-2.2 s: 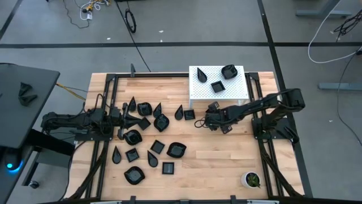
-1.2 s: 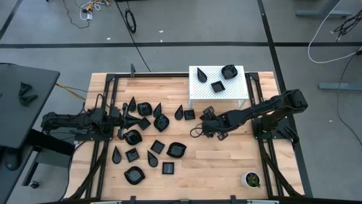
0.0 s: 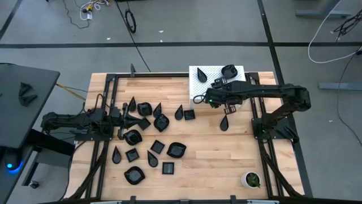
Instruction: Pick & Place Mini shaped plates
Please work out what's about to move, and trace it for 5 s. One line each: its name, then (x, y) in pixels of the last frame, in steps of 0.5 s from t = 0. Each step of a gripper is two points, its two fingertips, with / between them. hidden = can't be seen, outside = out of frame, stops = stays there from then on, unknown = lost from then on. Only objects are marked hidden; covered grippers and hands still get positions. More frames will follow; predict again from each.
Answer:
black teardrop plate: (225, 124) (225, 124) (225, 124) (225, 124) (225, 124) (225, 124) (225, 124) (224, 124) (223, 124) (217, 130) (208, 98)
robot's right gripper: (222, 94)/(222, 93) (219, 90)/(219, 89) (220, 88)/(220, 88) (220, 88)/(219, 87) (216, 98)/(216, 96) (226, 120)/(226, 118) (228, 123)/(231, 120) (226, 122)/(229, 120) (226, 122)/(227, 121) (217, 127)/(217, 127) (207, 90)/(207, 90)

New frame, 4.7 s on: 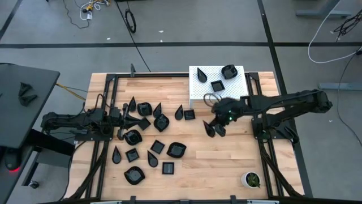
black teardrop plate: (209, 129) (207, 77) (202, 71) (202, 72) (202, 75) (202, 75) stops
robot's right gripper: (209, 125)/(209, 125) (208, 74)/(208, 73) (203, 67)/(203, 67) (202, 68)/(202, 68) (202, 72)/(202, 72) (202, 72)/(202, 71) (205, 72)/(205, 72) (206, 73)/(206, 73) (206, 73)/(206, 73) (205, 74)/(207, 72) (199, 82)/(201, 79)

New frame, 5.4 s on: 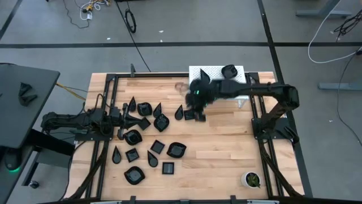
robot's right gripper: (188, 111)/(187, 108) (188, 121)/(188, 117) (190, 120)/(189, 117) (189, 119)/(189, 117) (189, 121)/(188, 119) (190, 122)/(190, 122) (197, 120)/(197, 120) (216, 88)/(216, 88) (218, 87)/(218, 87) stops

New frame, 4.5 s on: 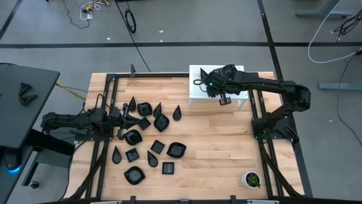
black leaf-shaped plate: (132, 137) (132, 137) (132, 137) (132, 137) (132, 137) (132, 137) (133, 137) (137, 132) (139, 130) stops
robot's left gripper: (141, 121)/(141, 122) (141, 121)/(140, 122) (141, 121)/(140, 122) (133, 105)/(133, 106) (144, 110)/(144, 110) (136, 126)/(137, 128) (126, 146)/(131, 148) (124, 138)/(130, 140) (126, 132)/(131, 135) (129, 128)/(134, 130) (133, 128)/(137, 129)
robot's right gripper: (217, 86)/(217, 86) (217, 87)/(217, 85) (213, 92)/(213, 89) (182, 122)/(182, 120) (188, 133)/(187, 131) (188, 127)/(187, 125) stops

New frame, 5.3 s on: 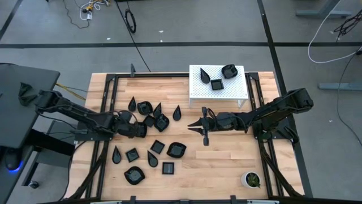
black leaf-shaped plate: (139, 130) (153, 128) (166, 127) (180, 126) (182, 124) (188, 120) (212, 88) (228, 69) (230, 70) (229, 72) (228, 73)
robot's left gripper: (133, 129)/(135, 129) (134, 125)/(134, 125) (163, 119)/(163, 119) (176, 120)/(176, 120) (178, 120)/(178, 120) (183, 117)/(184, 120) (180, 122)/(182, 127) (181, 122)/(183, 127) (181, 122)/(183, 127) (181, 121)/(183, 126) (167, 129)/(168, 134)
robot's right gripper: (188, 129)/(188, 126) (188, 128)/(188, 126) (181, 122)/(182, 118) (185, 122)/(186, 116) (186, 121)/(186, 118) (190, 115)/(190, 115) (220, 76)/(220, 76) (235, 64)/(235, 64) (235, 63)/(237, 62) (219, 69)/(223, 65) (195, 120)/(194, 114)

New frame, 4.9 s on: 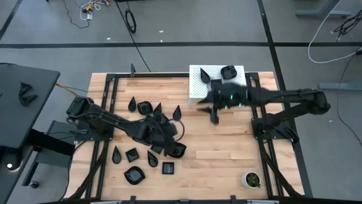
robot's left gripper: (173, 128)/(174, 133) (144, 139)/(147, 143) (140, 137)/(141, 139) (146, 134)/(146, 134) stops
robot's right gripper: (197, 110)/(197, 104) (182, 135)/(182, 131) (177, 130)/(178, 126) (175, 122)/(177, 119) (174, 121)/(176, 118) (176, 126)/(178, 123) (185, 132)/(187, 128) (182, 125)/(184, 122) (182, 125)/(183, 123) (180, 122)/(181, 122) (191, 92)/(191, 92)

